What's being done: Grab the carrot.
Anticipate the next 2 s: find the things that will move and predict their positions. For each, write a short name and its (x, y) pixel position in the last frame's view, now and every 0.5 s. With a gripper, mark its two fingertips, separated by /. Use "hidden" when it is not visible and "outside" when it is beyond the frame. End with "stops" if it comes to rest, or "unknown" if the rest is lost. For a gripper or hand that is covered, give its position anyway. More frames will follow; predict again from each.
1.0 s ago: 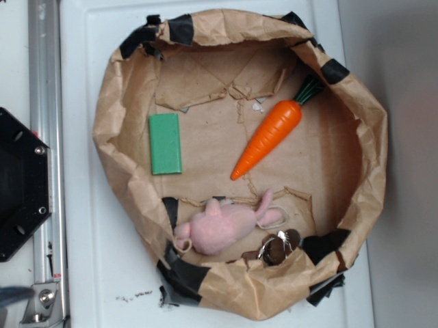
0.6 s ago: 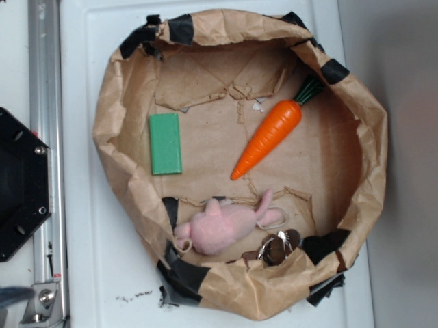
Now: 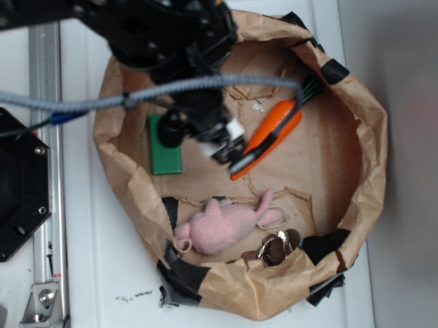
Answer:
orange toy carrot: (274, 128) (274, 128) (274, 128) (269, 130) (255, 129)
black robot gripper: (231, 157)/(203, 107) (282, 169)/(254, 112) (294, 159)/(267, 100) (287, 143)/(269, 112) (272, 140)/(256, 111)

